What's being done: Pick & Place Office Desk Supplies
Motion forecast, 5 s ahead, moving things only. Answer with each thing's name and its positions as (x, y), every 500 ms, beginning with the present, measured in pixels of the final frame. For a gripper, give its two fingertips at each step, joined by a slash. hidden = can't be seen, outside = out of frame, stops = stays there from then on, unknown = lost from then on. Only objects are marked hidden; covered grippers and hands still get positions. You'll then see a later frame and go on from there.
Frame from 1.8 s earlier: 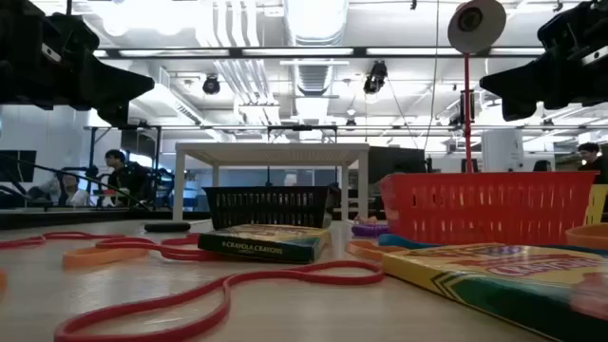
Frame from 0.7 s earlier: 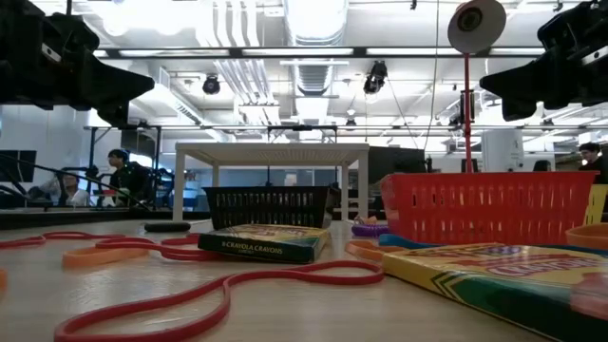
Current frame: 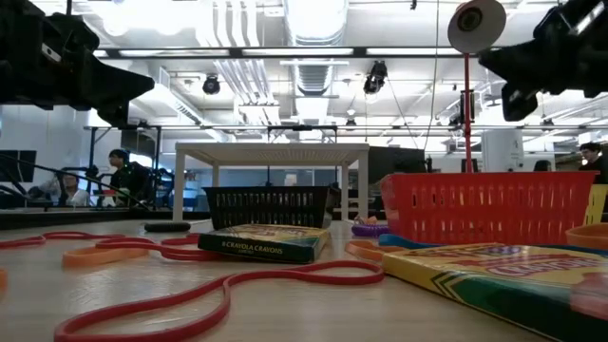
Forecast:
red plastic basket: (487, 210) (487, 210) (487, 210) (485, 210) (472, 210) (369, 104) (322, 93) (325, 123) (326, 127) stops
robot's right gripper: (477, 62)/(477, 62) (461, 70)/(461, 70) (458, 100)/(457, 104) (436, 184)/(430, 191) (427, 193)/(426, 194) (372, 85)/(372, 86) (338, 102)/(338, 102) (344, 129)/(345, 130) (343, 131)/(353, 137) (344, 94)/(356, 102) (365, 52)/(373, 60)

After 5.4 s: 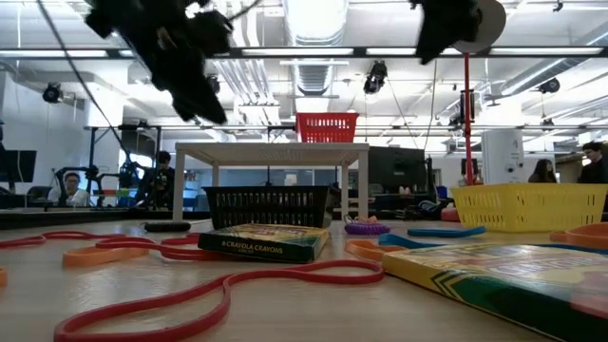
black plastic basket: (272, 209) (272, 209) (274, 182) (277, 115) (249, 57) (247, 121) (254, 127) (254, 133) stops
robot's left gripper: (227, 130)/(224, 123) (244, 191)/(237, 189) (241, 197)/(240, 197) (239, 69)/(239, 67) (228, 42)/(228, 41) (232, 108)/(232, 108) (239, 118)/(239, 119) (238, 131)/(238, 131) (238, 131)/(238, 132) (237, 120)/(234, 121) (221, 57)/(222, 51)
robot's right gripper: (420, 59)/(424, 65) (454, 42)/(458, 50) (457, 47)/(461, 55) (448, 39)/(451, 46) (432, 32)/(436, 39) (418, 23)/(422, 31) (413, 15)/(416, 23) (410, 19)/(414, 27) (410, 20)/(413, 27) (414, 24)/(419, 38) (512, 110)/(505, 123)

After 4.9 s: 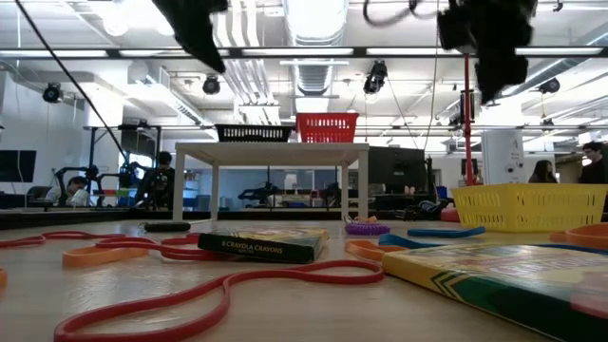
yellow plastic basket: (531, 207) (531, 207) (476, 148) (421, 89) (360, 49) (293, 37) (295, 35) (245, 34) (243, 105) (239, 122) (242, 123)
robot's left gripper: (222, 69)/(223, 66) (222, 36)/(222, 26) (224, 35)/(224, 26) (246, 7)/outside outside (280, 23)/outside (268, 2)/(267, 1) (218, 17)/(217, 17) (226, 94)/(225, 94) (222, 116)/(221, 116) (225, 114)/(225, 115)
robot's right gripper: (487, 94)/(488, 109) (568, 162)/(548, 170) (562, 195)/(558, 196) (455, 79)/(454, 80) (342, 10)/(342, 11) outside outside outside outside outside outside

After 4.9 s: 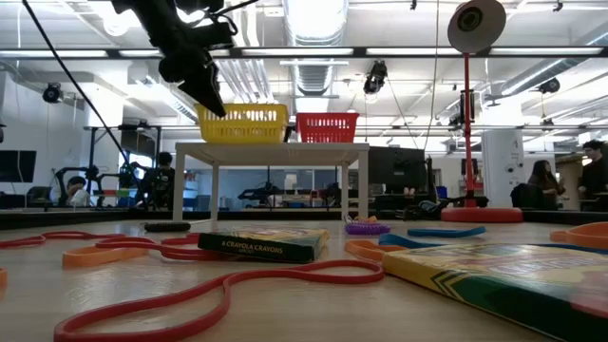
blue rubber band: (447, 232) (447, 232) (447, 232) (447, 232) (447, 232) (447, 232) (446, 233) (448, 197) (386, 81) (310, 11) hidden
robot's left gripper: (226, 114)/(224, 115) (226, 111)/(227, 111) (229, 95)/(231, 94) (232, 56)/(237, 51) (186, 59)/(190, 54) (182, 60)/(186, 55) (183, 61)/(187, 55) (181, 61)/(186, 55) (195, 50)/(200, 43) (203, 36)/(207, 29) (204, 37)/(207, 30)
robot's right gripper: outside outside outside outside (413, 77)/(414, 85) (468, 197)/(459, 203) (481, 243)/(470, 243) (459, 183)/(459, 183) (375, 31)/(375, 31) (301, 13)/(301, 13) (314, 121)/(314, 121)

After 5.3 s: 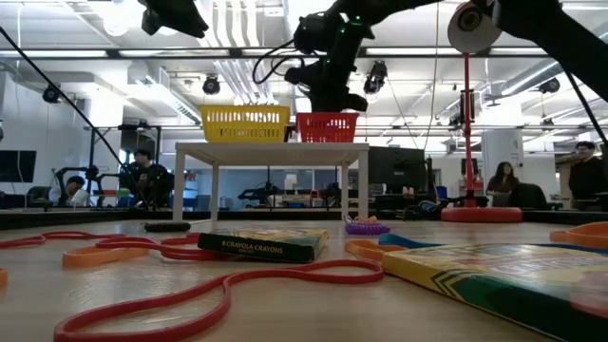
yellow and green crayon box: (264, 245) (264, 245) (264, 245) (264, 245) (266, 243) (270, 239) (297, 172) (257, 54) (224, 21) (231, 25) (236, 28)
blue rubber band: hidden hidden hidden hidden hidden (283, 227) (305, 106) hidden hidden hidden hidden
robot's left gripper: (204, 37)/(207, 30) (197, 43)/(200, 37) (197, 44)/(198, 38) (194, 40)/(193, 31) (167, 47)/(164, 36) (163, 47)/(160, 36) (162, 42)/(158, 29) (202, 37)/(192, 19) (223, 24)/(209, 4) (235, 52)/(211, 13) (229, 31)/(223, 22)
robot's right gripper: (314, 133)/(316, 134) (311, 79)/(323, 86) (368, 15)/(381, 28) (386, 93)/(404, 117) (288, 202)/(299, 216) (297, 242)/(298, 242) (304, 103)/(304, 103) (281, 14)/(281, 14) outside stops

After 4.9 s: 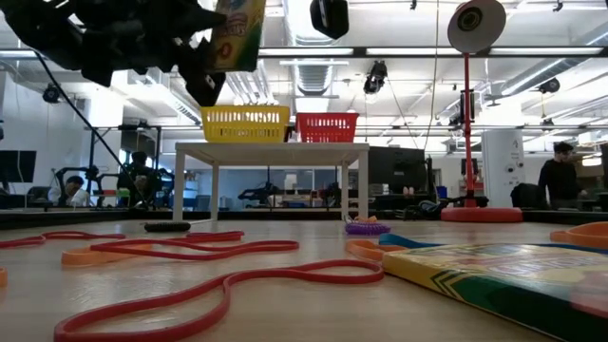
yellow and green crayon box: (237, 28) (205, 41) (166, 58) (167, 59) (185, 43) (236, 29) (248, 57) (235, 113) (237, 116) (239, 125) (239, 125)
robot's left gripper: (237, 41)/(224, 21) (178, 69)/(173, 61) (157, 59)/(152, 52) (163, 60)/(159, 53) (181, 41)/(176, 32) (190, 19)/outside (178, 64)/(178, 61) (195, 102)/(196, 101) (198, 99)/(199, 99) (194, 71)/(195, 69) (85, 50)/(75, 35)
robot's right gripper: outside (289, 15)/(297, 34) (210, 7)/(227, 52) (197, 1)/(209, 36) (207, 29)/(210, 35) (263, 3)/(264, 6) (259, 78)/(261, 79) (241, 102)/(243, 104) (239, 100)/(253, 112) (266, 63)/(279, 74) (336, 7)/(343, 17)

